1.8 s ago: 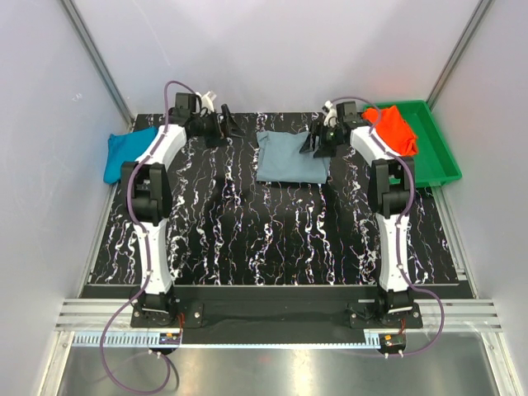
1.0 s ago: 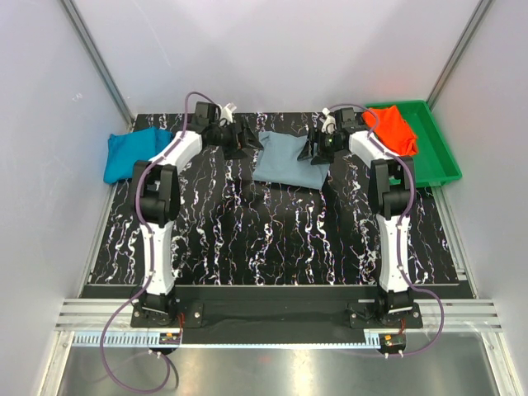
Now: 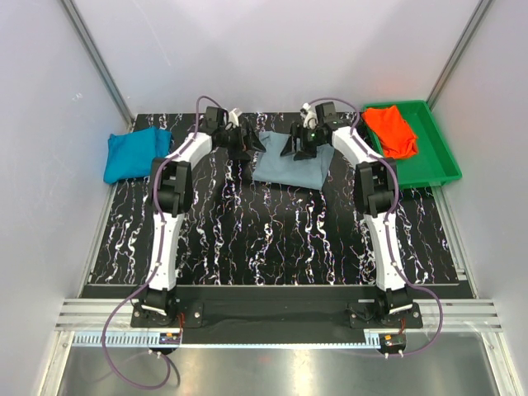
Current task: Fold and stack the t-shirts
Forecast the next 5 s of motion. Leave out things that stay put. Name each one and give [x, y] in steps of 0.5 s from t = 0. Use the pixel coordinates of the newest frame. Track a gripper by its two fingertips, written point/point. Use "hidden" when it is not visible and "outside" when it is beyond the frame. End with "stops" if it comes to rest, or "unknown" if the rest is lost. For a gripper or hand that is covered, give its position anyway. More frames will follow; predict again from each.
grey-blue folded t-shirt: [293, 160] [290, 162] [290, 162] [290, 162] [260, 159] [224, 155] [195, 153] [174, 152] [158, 149] [147, 147] [141, 150]
robot's left gripper: [251, 158]/[266, 151] [261, 159]/[275, 153] [264, 161]/[270, 158] [268, 162]/[268, 162] [247, 158]/[247, 158] [204, 147]/[204, 147] [170, 148]/[170, 148] [155, 137]/[155, 137] [140, 134]/[140, 134] [122, 124]/[122, 124] [116, 132]/[116, 132]
robot's right gripper: [281, 156]/[293, 159] [276, 160]/[287, 163] [276, 160]/[287, 163] [276, 160]/[287, 163] [281, 144]/[295, 145] [301, 125]/[316, 125] [302, 129]/[317, 130] [304, 130]/[318, 131] [304, 133]/[319, 133] [304, 134]/[319, 134] [305, 138]/[320, 139]

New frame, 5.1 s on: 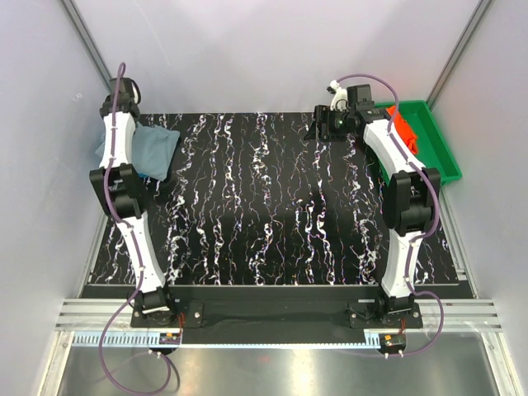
robot's left gripper: [115, 135]/[115, 135] [110, 144]/[110, 144] [109, 156]/[109, 156] [112, 157]/[112, 157] [121, 150]/[121, 150] [106, 142]/[128, 151] [142, 134]/[156, 138] [148, 152]/[158, 155] [158, 155]/[158, 155] [155, 147]/[174, 153] [132, 138]/[154, 142]

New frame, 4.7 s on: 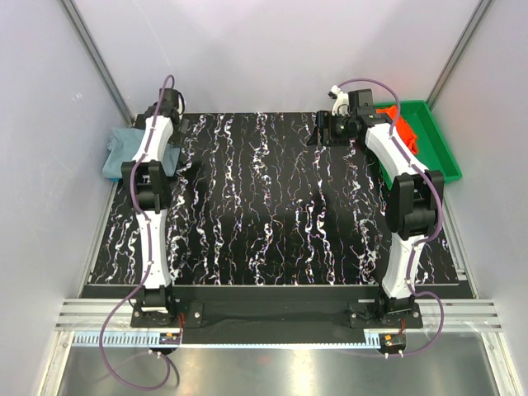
robot's left gripper: [152, 141]/[172, 146] [118, 140]/[140, 144] [115, 147]/[136, 153] [115, 144]/[134, 149] [110, 134]/[116, 137] [108, 143]/[108, 143] [114, 148]/[114, 148] [116, 148]/[116, 148] [118, 155]/[118, 155] [113, 155]/[114, 156] [104, 143]/[118, 152]

